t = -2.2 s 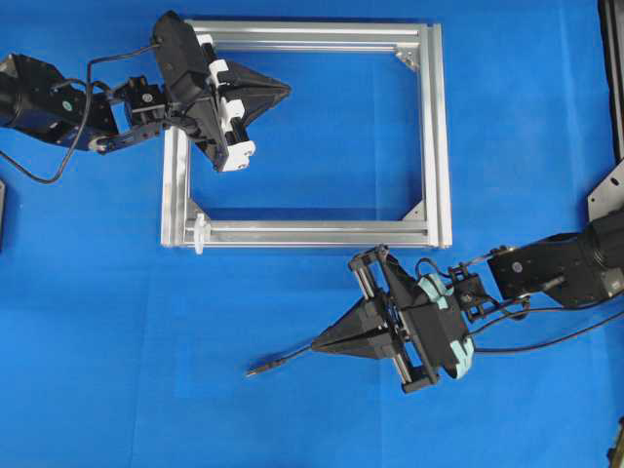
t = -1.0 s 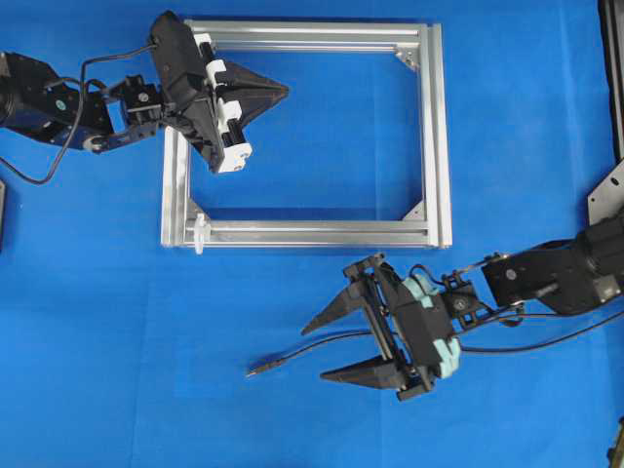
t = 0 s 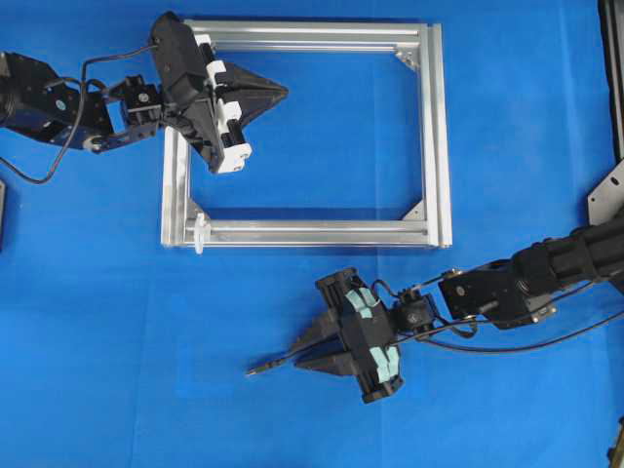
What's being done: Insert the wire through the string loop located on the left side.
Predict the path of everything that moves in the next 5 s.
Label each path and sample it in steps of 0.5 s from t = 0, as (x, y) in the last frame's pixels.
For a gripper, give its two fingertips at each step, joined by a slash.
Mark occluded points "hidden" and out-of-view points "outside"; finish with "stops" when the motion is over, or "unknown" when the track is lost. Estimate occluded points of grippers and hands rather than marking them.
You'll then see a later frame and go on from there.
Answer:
black wire with plug: (435, 345) (435, 346) (436, 343) (437, 340) (437, 339) (437, 339) (431, 311) (426, 282) (424, 274) (419, 275) (413, 280)
robot's right gripper: (299, 371)/(293, 354) (295, 362)/(294, 361) (301, 357)/(301, 356) (303, 355)/(303, 354) (303, 355)/(303, 354) (303, 354)/(303, 354) (293, 314)/(293, 313) (286, 249)/(286, 248) (286, 243)/(286, 242) (265, 242)/(265, 241) (259, 242)/(259, 241)

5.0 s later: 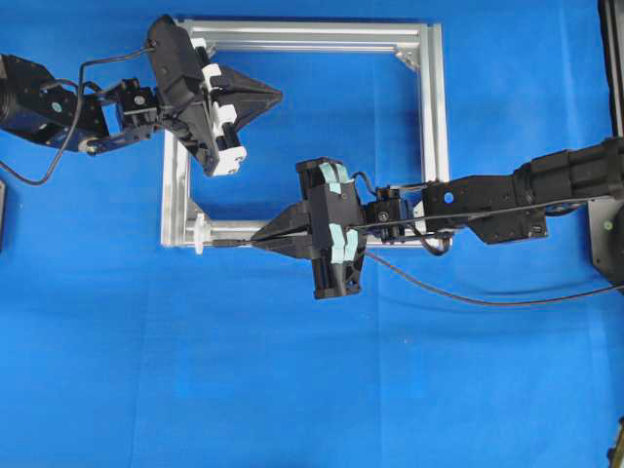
black wire with plug: (412, 280) (412, 280) (412, 280) (412, 280) (410, 279) (397, 275) (388, 275) stops
robot's left gripper: (281, 94)/(283, 98) (282, 94)/(283, 98) (281, 94)/(283, 98) (281, 94)/(283, 98) (281, 94)/(283, 98) (281, 94)/(283, 98) (281, 94)/(283, 98) (264, 97)/(265, 101) (188, 105)/(189, 109) (151, 102)/(153, 106) (165, 177)/(166, 181)
robot's right gripper: (259, 242)/(259, 241) (259, 242)/(259, 241) (259, 242)/(259, 241) (259, 242)/(259, 241) (258, 243)/(258, 242) (230, 235)/(230, 234) (212, 232)/(212, 231) stops

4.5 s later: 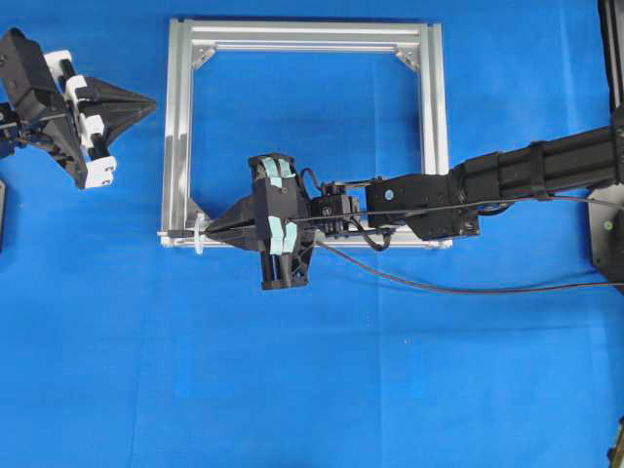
black wire with plug: (388, 275) (388, 275) (388, 275) (388, 275) (388, 275) (388, 275) (388, 275) (388, 275) (387, 275) (384, 275) (372, 275)
robot's left gripper: (151, 102)/(153, 106) (165, 179)/(166, 183) (165, 210)/(165, 215) (169, 191)/(163, 252) (177, 195)/(172, 260) (191, 205)/(188, 266) (191, 205)/(188, 266) (188, 232)/(187, 240) (187, 231)/(186, 239) (186, 231)/(186, 239) (156, 227)/(156, 235)
robot's right gripper: (212, 232)/(212, 231) (212, 232)/(212, 231) (212, 231)/(212, 230) (212, 230)/(212, 229) (212, 230)/(212, 229) (212, 230)/(212, 229) (212, 230)/(212, 229) (212, 230)/(212, 229) (212, 230)/(212, 229) (214, 258)/(214, 203) (214, 259)/(215, 201)

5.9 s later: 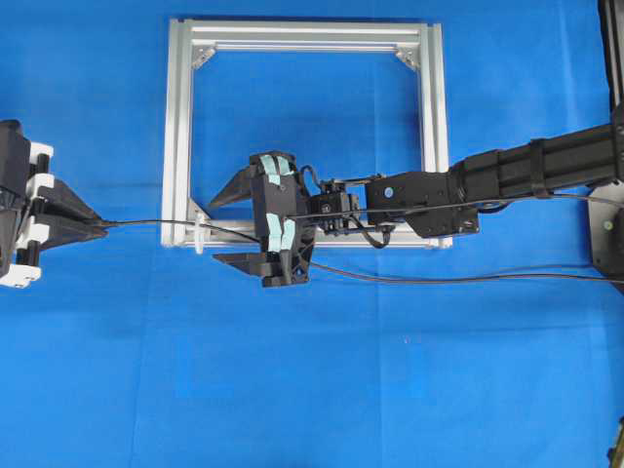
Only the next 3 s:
robot's left gripper: (104, 227)/(104, 234) (106, 231)/(105, 238) (108, 208)/(105, 264) (110, 205)/(105, 259) (96, 185)/(86, 245) (92, 176)/(83, 236) (92, 175)/(82, 236)
robot's right gripper: (214, 259)/(215, 201) (213, 259)/(215, 201) (213, 260)/(215, 201) (213, 255)/(215, 195) (209, 238)/(211, 170) stops

